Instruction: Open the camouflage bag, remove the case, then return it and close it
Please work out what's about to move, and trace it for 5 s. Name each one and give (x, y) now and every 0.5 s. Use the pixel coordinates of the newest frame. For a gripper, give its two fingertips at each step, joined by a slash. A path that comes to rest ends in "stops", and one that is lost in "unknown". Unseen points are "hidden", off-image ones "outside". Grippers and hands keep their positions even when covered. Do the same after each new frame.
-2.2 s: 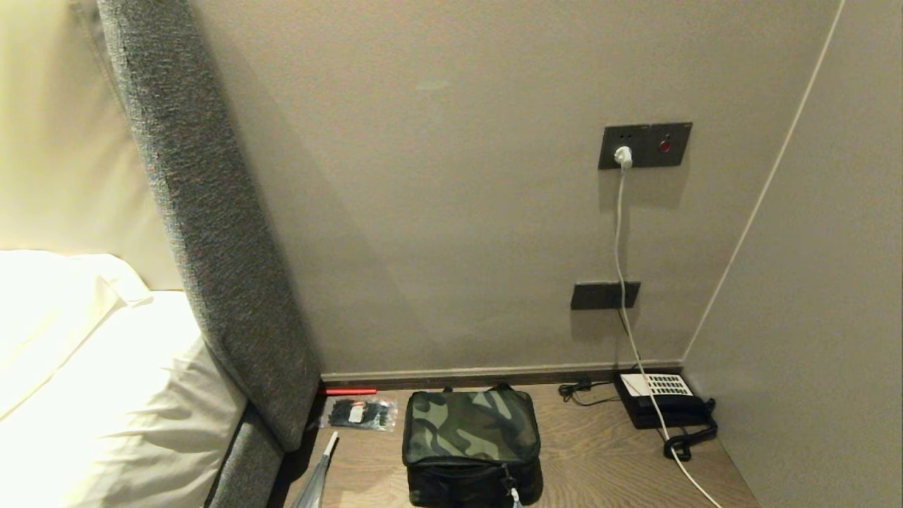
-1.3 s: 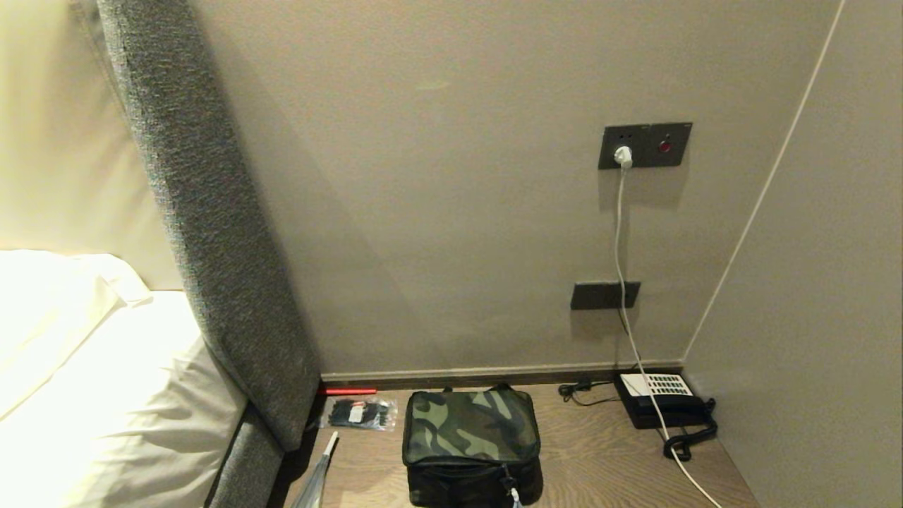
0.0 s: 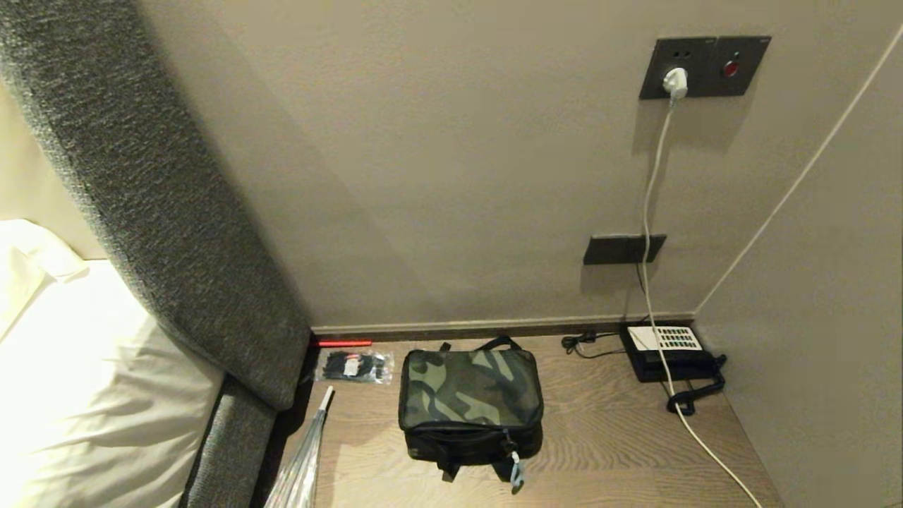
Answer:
camouflage bag: (471, 406) (470, 387) (470, 369) (471, 351) (472, 333) (473, 317) (474, 306) stops
robot's right gripper: outside outside outside outside outside outside outside outside outside outside (686, 383)/(687, 384)

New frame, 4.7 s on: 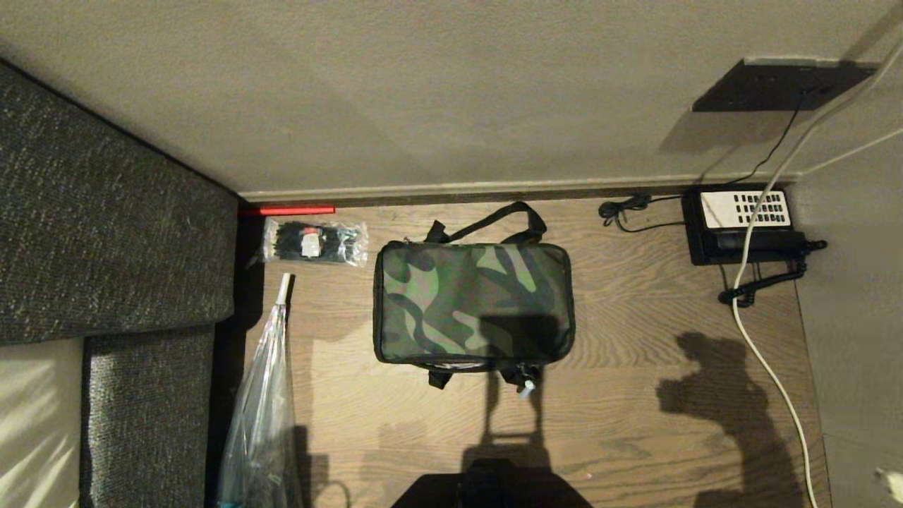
robot's right gripper: (875, 474)/(877, 474) (625, 357)/(626, 357) (561, 370)/(562, 370) (534, 399)/(558, 390) (513, 410)/(553, 393) (488, 387)/(532, 368) (484, 384)/(529, 365) (475, 387)/(521, 365) (472, 402)/(519, 380) stops

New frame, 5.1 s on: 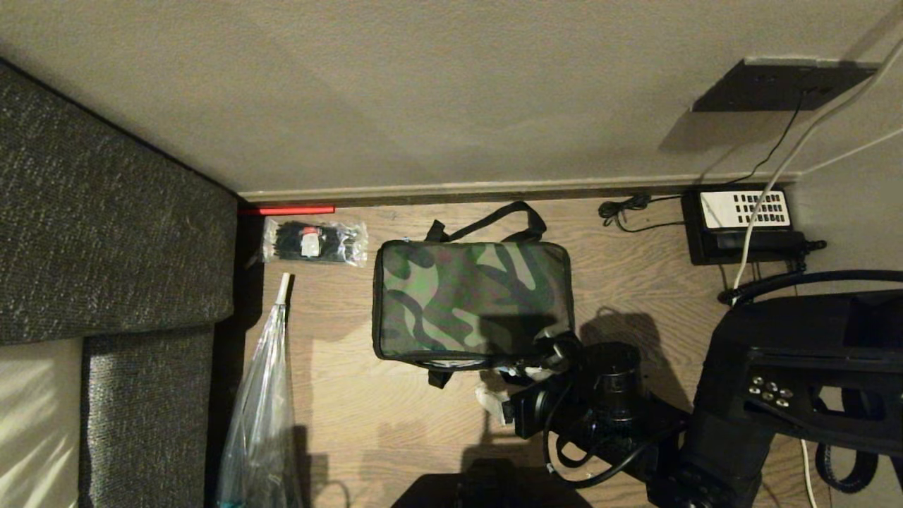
robot's right gripper: (476, 401)/(524, 377) (477, 405)/(525, 381) (470, 396)/(517, 375) (468, 389)/(511, 371) (488, 385)/(494, 382) (494, 388)/(495, 387) (520, 378)/(521, 377) (542, 382)/(543, 381) (559, 379)/(560, 378) (573, 371)/(574, 370) (594, 362)/(595, 361)

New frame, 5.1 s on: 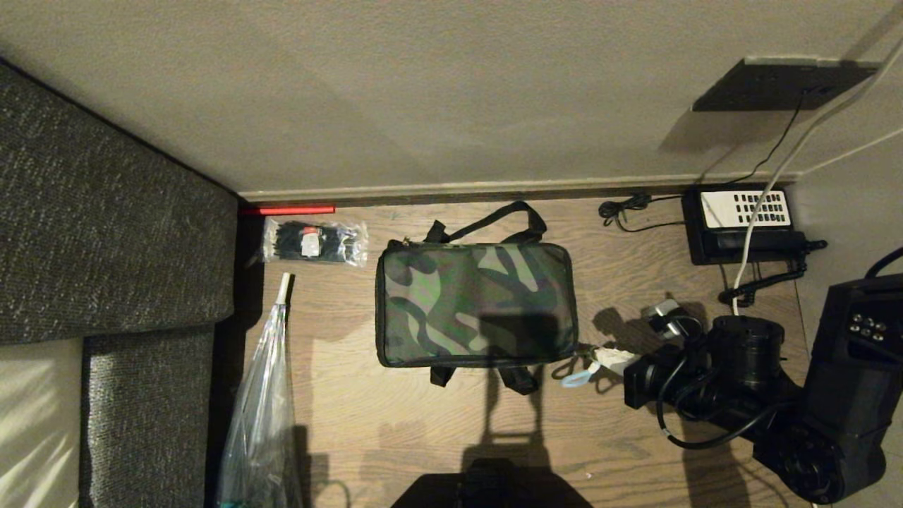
robot's right gripper: (598, 359)/(599, 358) (597, 340)/(598, 339) (584, 310)/(585, 309) (579, 296)/(580, 296) (577, 283)/(578, 282) (579, 270)/(580, 270) (577, 256)/(578, 256) (577, 240)/(579, 239) (574, 225)/(575, 225) (572, 226)/(574, 225) (562, 246)/(587, 235)

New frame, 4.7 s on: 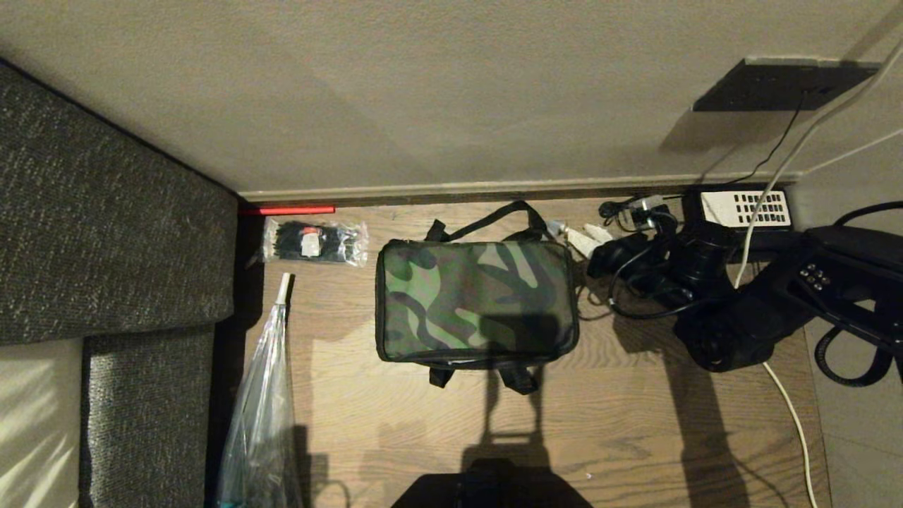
camouflage bag: (477, 302) (475, 302) (474, 303) (473, 303) (473, 303) (473, 303) (475, 293) (477, 263) (478, 253) stops
robot's right gripper: (565, 235)/(581, 229) (562, 273)/(592, 262) (564, 302)/(598, 293) (542, 311)/(576, 313) (535, 320)/(573, 321) (522, 319)/(560, 326) (520, 247)/(549, 282) (556, 138)/(570, 191) (568, 153)/(580, 197) (608, 257)/(609, 262) (742, 390)/(743, 390)

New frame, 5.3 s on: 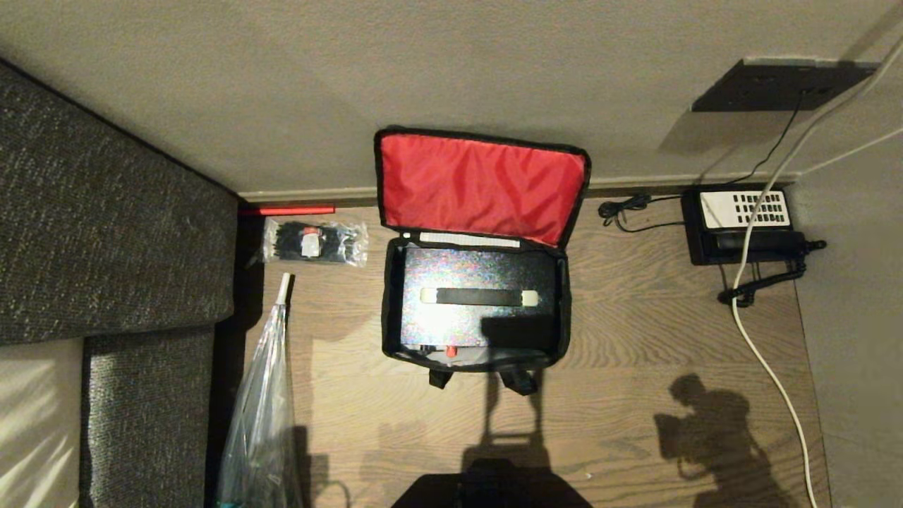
camouflage bag: (478, 253) (478, 253) (478, 253) (478, 253) (478, 255) (477, 267) (476, 276) stops

